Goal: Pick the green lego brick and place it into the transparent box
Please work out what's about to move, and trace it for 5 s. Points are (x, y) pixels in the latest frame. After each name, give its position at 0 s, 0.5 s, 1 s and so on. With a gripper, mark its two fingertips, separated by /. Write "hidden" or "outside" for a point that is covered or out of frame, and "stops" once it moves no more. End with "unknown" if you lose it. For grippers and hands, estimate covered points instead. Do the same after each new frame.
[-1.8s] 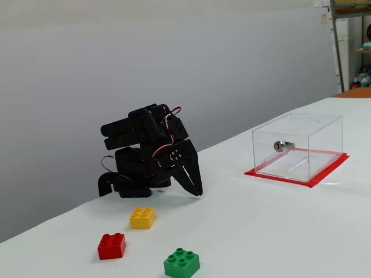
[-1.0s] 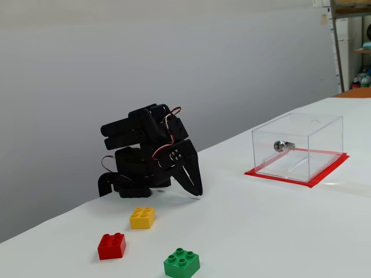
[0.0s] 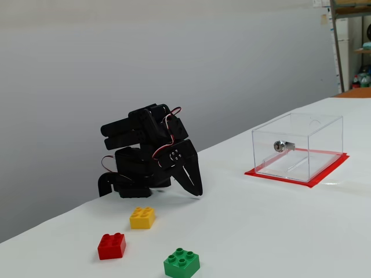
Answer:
gripper: (197, 201)/(197, 201) (197, 201)/(197, 201) (201, 200)/(201, 200) (198, 182)/(198, 182) (185, 164)/(185, 164) (178, 184)/(178, 184) (172, 209)/(171, 209) (179, 225)/(137, 234) (195, 236)/(145, 249) (196, 250)/(149, 268) (198, 257)/(149, 274)

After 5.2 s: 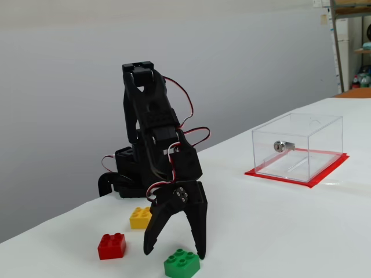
green lego brick: (182, 264) (182, 264) (184, 262) (186, 261) (190, 256) (189, 231) (204, 155) (213, 123) (225, 96) (246, 89) (265, 92)
gripper: (192, 260)/(140, 277) (186, 262)/outside (186, 264)/outside (187, 269)/(166, 276) (186, 269)/(171, 274) (187, 247)/(171, 251) (206, 180)/(189, 183) (201, 148)/(184, 152) (239, 109)/(229, 113) (258, 98)/(255, 101) (261, 111)/(266, 113)

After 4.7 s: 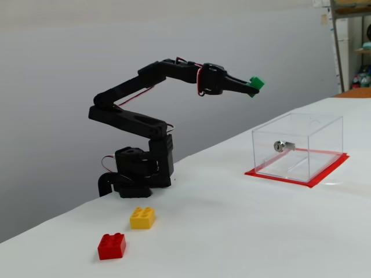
green lego brick: (254, 86) (272, 95) (287, 105) (293, 118) (300, 138) (306, 159) (308, 163) stops
gripper: (260, 98)/(261, 101) (265, 116)/(270, 118) (280, 116)/(286, 118) (283, 120)/(292, 124) (281, 120)/(295, 124) (281, 119)/(282, 120) (278, 115)/(278, 115) (264, 114)/(264, 114) (242, 138)/(242, 138) (231, 162)/(231, 162) (229, 181)/(229, 181)

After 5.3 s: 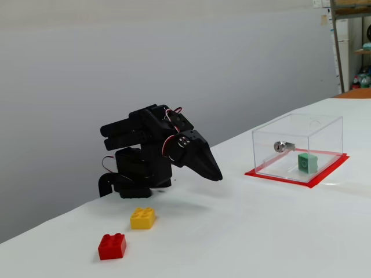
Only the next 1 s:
gripper: (217, 197)/(217, 197) (203, 200)/(203, 200) (203, 200)/(203, 200)

